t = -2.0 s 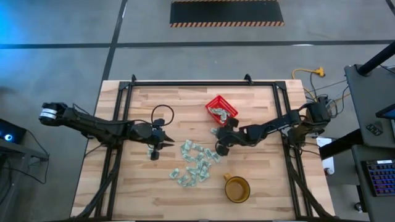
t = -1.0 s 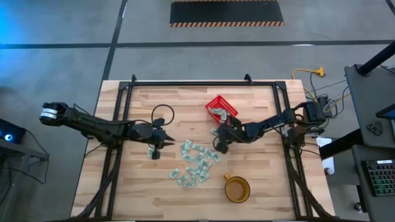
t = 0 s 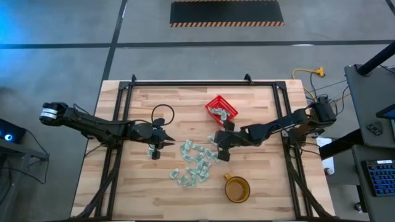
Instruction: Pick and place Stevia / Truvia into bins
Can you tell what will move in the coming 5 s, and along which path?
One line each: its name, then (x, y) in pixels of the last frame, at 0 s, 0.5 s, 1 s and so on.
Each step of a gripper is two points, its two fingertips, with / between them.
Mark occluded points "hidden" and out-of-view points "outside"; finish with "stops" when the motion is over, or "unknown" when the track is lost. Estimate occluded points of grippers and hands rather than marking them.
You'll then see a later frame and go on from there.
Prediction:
green and white sweetener packet: (212, 141) (212, 141) (212, 141) (212, 140) (211, 137) (212, 128) (214, 118) (216, 111) stops
robot's left gripper: (175, 141)/(175, 143) (175, 140)/(175, 143) (175, 140)/(175, 143) (175, 140)/(175, 143) (175, 140)/(175, 142) (175, 140)/(175, 143) (175, 140)/(175, 143) (172, 139)/(172, 141) (161, 140)/(162, 142) (155, 143)/(156, 145) (153, 144)/(154, 146)
robot's right gripper: (215, 141)/(215, 141) (216, 139)/(216, 138) (215, 144)/(216, 137) (215, 146)/(217, 140) (215, 142)/(215, 142) (219, 123)/(219, 123) (225, 109)/(226, 108) (224, 112)/(227, 107) (222, 123)/(223, 118) (225, 132)/(226, 128) (226, 135)/(227, 131)

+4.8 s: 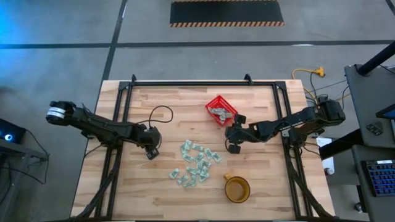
green and white sweetener packet: hidden hidden (183, 136) (205, 116) (217, 110) (220, 112) stops
green and white sweetener packet: (216, 157) (216, 157) (216, 157) (216, 157) (216, 157) (216, 157) (216, 157) (216, 157) (215, 157) (211, 149) (214, 132)
robot's left gripper: (154, 144)/(154, 146) (155, 144)/(155, 144) (182, 137)/(182, 137) (204, 110)/(204, 110) (218, 107)/(218, 107) (212, 106)/(213, 112) (190, 124)/(190, 130) (180, 123)/(181, 129) stops
robot's right gripper: (226, 135)/(227, 131) (225, 134)/(225, 130) (224, 134)/(224, 130) (222, 139)/(223, 135) (223, 139)/(223, 136) (223, 140)/(223, 137) (218, 153)/(217, 150) (212, 156)/(212, 152) (216, 157)/(215, 152) (212, 151)/(212, 150) (218, 117)/(218, 117)

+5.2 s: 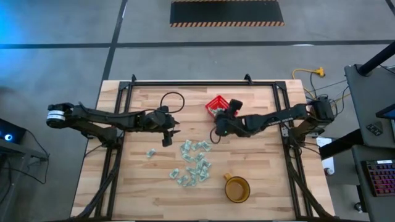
green and white sweetener packet: (218, 122) (217, 113) stops
green and white sweetener packet: (188, 145) (188, 145) (188, 145) (188, 145) (189, 145) (194, 141) (208, 112) (213, 107) (215, 107) stops
robot's left gripper: (179, 124)/(180, 130) (179, 124)/(180, 130) (180, 134)/(179, 140) (188, 140)/(187, 146) (191, 142)/(190, 145) (195, 139)/(194, 139) (211, 110)/(211, 111) (215, 102)/(215, 102) (217, 100)/(218, 104) (204, 109)/(204, 114) (190, 127)/(189, 133)
robot's right gripper: (221, 111)/(221, 111) (221, 112)/(223, 109) (218, 119)/(220, 113) (216, 135)/(217, 130) (218, 142)/(218, 137) (221, 146)/(222, 143) (225, 150)/(225, 146) (226, 149)/(226, 147) (227, 150)/(227, 147) (221, 150)/(221, 148) (213, 148)/(213, 145)

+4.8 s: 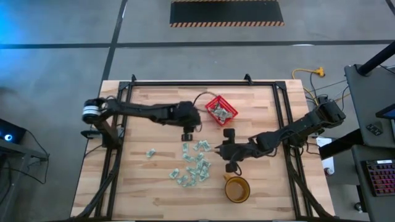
green and white sweetener packet: (206, 146) (206, 146) (206, 146) (206, 146) (206, 145) (206, 144) (218, 122) (217, 115) (217, 109) stops
robot's left gripper: (195, 120)/(196, 125) (184, 130)/(184, 136) (183, 128)/(182, 134) (183, 129)/(183, 135) (183, 129)/(183, 134) (183, 129)/(183, 135) (184, 128)/(183, 134) (184, 128)/(184, 134) (186, 128)/(186, 134) (195, 142)/(194, 147) (200, 143)/(199, 148)
robot's right gripper: (216, 151)/(215, 148) (209, 148)/(210, 144) (209, 149)/(210, 143) (208, 148)/(209, 143) (210, 149)/(210, 148) (211, 146)/(211, 146) (221, 124)/(221, 123) (224, 109)/(224, 109) (219, 111)/(221, 107) (216, 132)/(216, 128) (219, 144)/(219, 141)

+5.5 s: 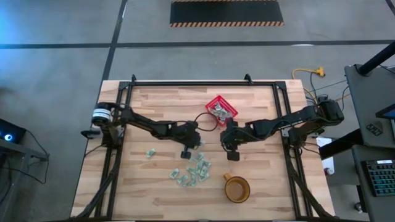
green and white sweetener packet: (200, 144) (212, 126) (211, 97) (213, 101) (214, 104) (215, 107) stops
green and white sweetener packet: (200, 157) (200, 157) (200, 157) (200, 157) (200, 157) (200, 157) (200, 157) (200, 157) (200, 156) (200, 154) (204, 143)
robot's left gripper: (201, 144)/(201, 144) (212, 125)/(212, 126) (210, 98)/(211, 99) (217, 106)/(217, 106) (216, 103)/(217, 107) (203, 113)/(204, 118) (187, 128)/(187, 134) (181, 124)/(181, 130) stops
robot's right gripper: (222, 145)/(222, 143) (222, 145)/(222, 143) (222, 145)/(222, 143) (222, 145)/(222, 143) (222, 146)/(222, 143) (216, 146)/(216, 143) (203, 155)/(202, 152) (198, 160)/(197, 155) (201, 157)/(200, 153) (200, 154)/(200, 154) (208, 131)/(208, 130)

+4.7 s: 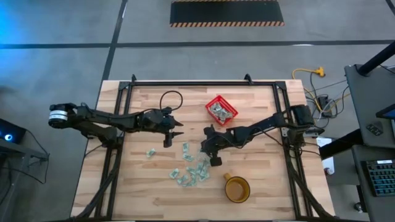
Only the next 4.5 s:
green and white sweetener packet: (201, 153) (206, 137) (211, 121) (216, 108) stops
green and white sweetener packet: (185, 147) (185, 147) (185, 147) (185, 147) (185, 147) (185, 147) (186, 146) (189, 143) (200, 126) (215, 109)
robot's left gripper: (183, 126)/(183, 132) (183, 125)/(184, 132) (183, 125)/(184, 132) (183, 125)/(184, 132) (183, 128)/(184, 135) (185, 139)/(184, 145) (187, 142)/(186, 147) (188, 143)/(188, 143) (201, 124)/(201, 124) (216, 106)/(216, 107)
robot's right gripper: (201, 151)/(201, 150) (217, 114)/(217, 114) (225, 107)/(225, 106) (221, 109)/(222, 107) (216, 113)/(218, 107) (214, 136)/(214, 130) (218, 146)/(218, 140) (220, 147)/(220, 142) stops

